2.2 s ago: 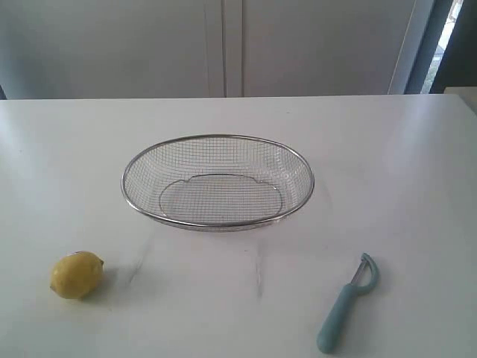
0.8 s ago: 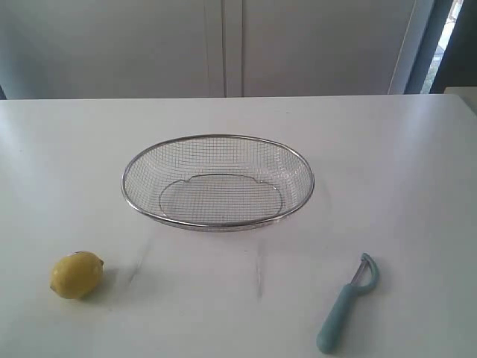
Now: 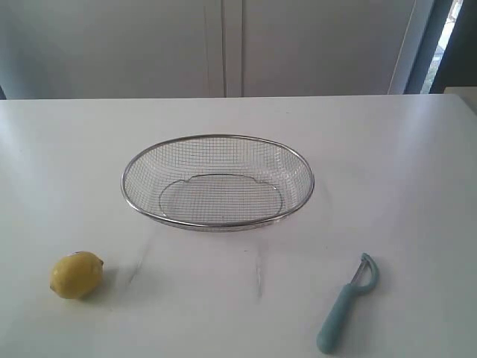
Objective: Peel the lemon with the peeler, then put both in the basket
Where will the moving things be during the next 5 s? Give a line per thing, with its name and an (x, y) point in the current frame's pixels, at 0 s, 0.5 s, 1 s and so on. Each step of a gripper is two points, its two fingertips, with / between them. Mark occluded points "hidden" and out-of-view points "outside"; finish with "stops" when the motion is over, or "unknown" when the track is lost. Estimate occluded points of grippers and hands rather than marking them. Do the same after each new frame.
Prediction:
robot's right gripper: outside outside outside (442, 216)/(442, 216) (382, 250)/(382, 250) (344, 266)/(344, 266) (334, 294)/(334, 294) (333, 294)/(354, 302) (322, 298)/(355, 316) (321, 306)/(353, 324) (321, 308)/(353, 325)

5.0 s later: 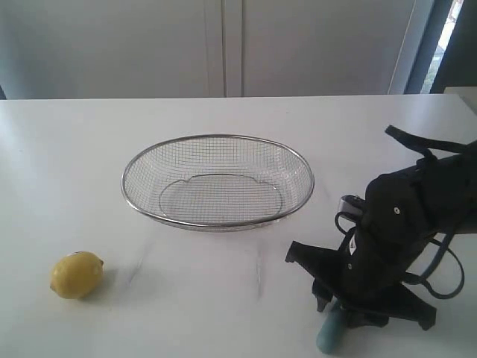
teal peeler: (347, 302) (346, 305) (347, 306) (350, 306) (353, 288) (355, 258) (353, 233) (345, 229) (337, 224) (327, 221) (322, 220)
robot's right gripper: (321, 308)/(353, 325) (330, 317)/(351, 326) (331, 318)/(352, 326) (336, 317)/(357, 322) (345, 308)/(367, 312) (342, 274)/(364, 277) (338, 242)/(360, 242) (331, 226)/(353, 225) (317, 240)/(340, 241) (312, 239)/(334, 239) (301, 241)/(322, 242)

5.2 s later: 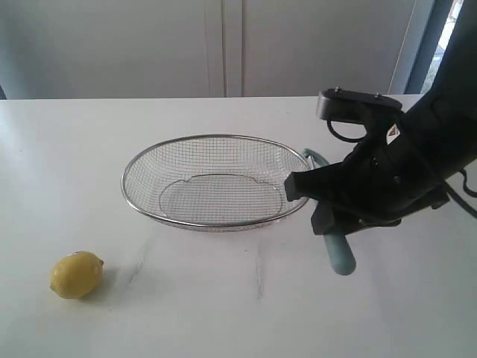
teal peeler: (330, 211) (341, 207) (349, 203) (348, 202) (347, 192) (343, 185) (330, 181) (318, 176) stops
robot's right gripper: (313, 230)/(334, 231) (332, 215)/(353, 216) (333, 219)/(354, 220) (334, 221)/(355, 222) (331, 207)/(353, 209) (327, 202)/(349, 204) (315, 198)/(335, 199) (303, 193)/(323, 196) stops

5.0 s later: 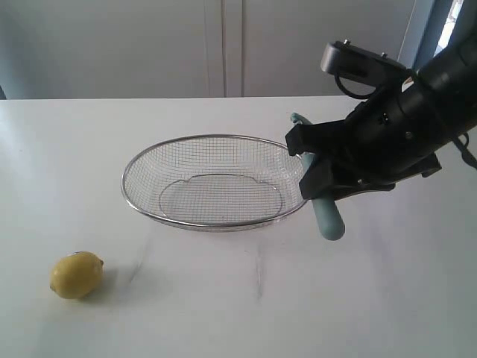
teal peeler: (318, 176) (318, 176) (318, 176) (316, 168) (316, 165) (316, 164) (316, 166) (316, 167) (315, 163) stops
robot's left gripper: outside outside outside outside outside outside outside outside (43, 240)/(45, 240) (42, 248)/(57, 255) (35, 238)/(63, 265)
robot's right gripper: (303, 193)/(323, 195) (302, 193)/(323, 195) (302, 193)/(323, 195) (301, 186)/(321, 189) (301, 184)/(320, 186) (301, 182)/(320, 184) (301, 186)/(321, 188) (301, 186)/(321, 187) (300, 181)/(320, 182) stops

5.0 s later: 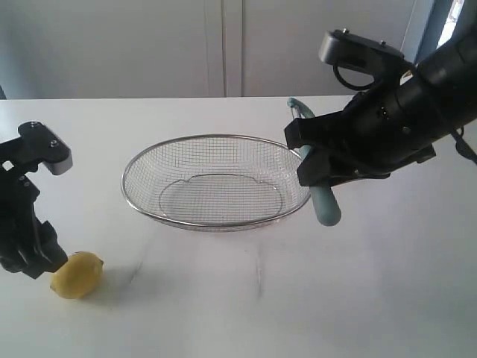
yellow lemon: (77, 274) (77, 274) (77, 274) (78, 270) (72, 242) (66, 213) (58, 188) (79, 151) (122, 81) (175, 76) (205, 73)
teal peeler: (315, 161) (315, 157) (315, 157) (315, 157) (314, 155) (313, 154) (313, 154) (314, 159) (314, 157) (305, 161) (283, 173)
robot's left gripper: (35, 238)/(63, 265) (51, 249)/(86, 277) (63, 264)/(97, 290) (68, 267)/(99, 289) (64, 250)/(95, 273) (56, 217)/(88, 242) (44, 185)/(80, 211) (68, 152)/(105, 172) (120, 84)/(149, 109) (189, 83)/(205, 108) (214, 80)/(228, 98)
robot's right gripper: (300, 180)/(320, 181) (299, 175)/(319, 177) (299, 175)/(319, 177) (299, 174)/(319, 176) (299, 174)/(318, 176) (298, 172)/(317, 173) (298, 172)/(318, 174) (299, 176)/(318, 178) (298, 175)/(318, 176) (291, 181)/(310, 185) (268, 187)/(285, 192)

